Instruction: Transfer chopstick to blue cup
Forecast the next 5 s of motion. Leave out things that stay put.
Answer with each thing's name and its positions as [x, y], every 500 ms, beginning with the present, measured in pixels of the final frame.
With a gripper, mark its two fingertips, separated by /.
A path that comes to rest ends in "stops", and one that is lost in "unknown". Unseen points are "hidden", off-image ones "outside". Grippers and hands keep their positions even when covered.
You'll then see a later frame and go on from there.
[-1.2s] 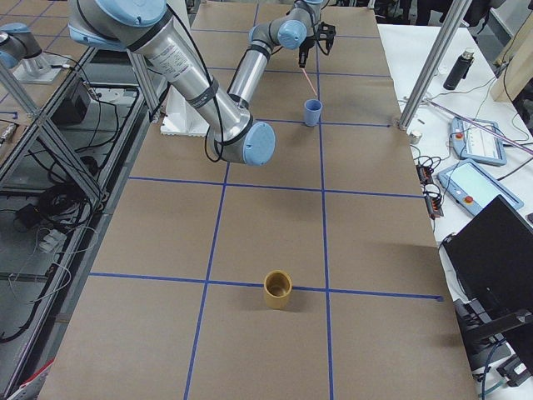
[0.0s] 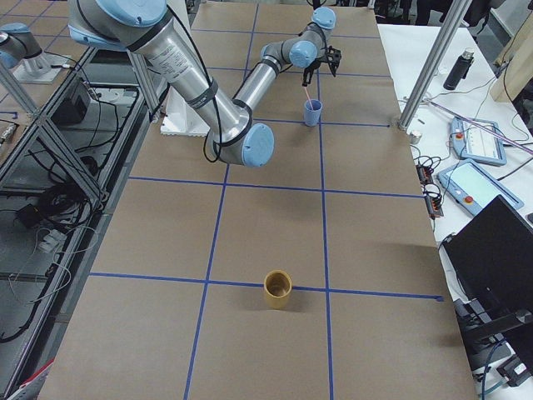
robot's left gripper: [317, 18]/[318, 26] [316, 17]/[316, 25] [314, 4]/[311, 12] outside/[305, 3] outside/[304, 4] outside/[303, 5] outside/[304, 5] [306, 4]/[304, 11] stops
robot's right gripper: [304, 87]/[303, 89] [314, 85]/[312, 97] [324, 121]/[321, 142] [317, 181]/[319, 205] [307, 209]/[309, 234] [302, 211]/[305, 236] [302, 210]/[306, 236] [303, 209]/[306, 235] [303, 209]/[307, 234] stops

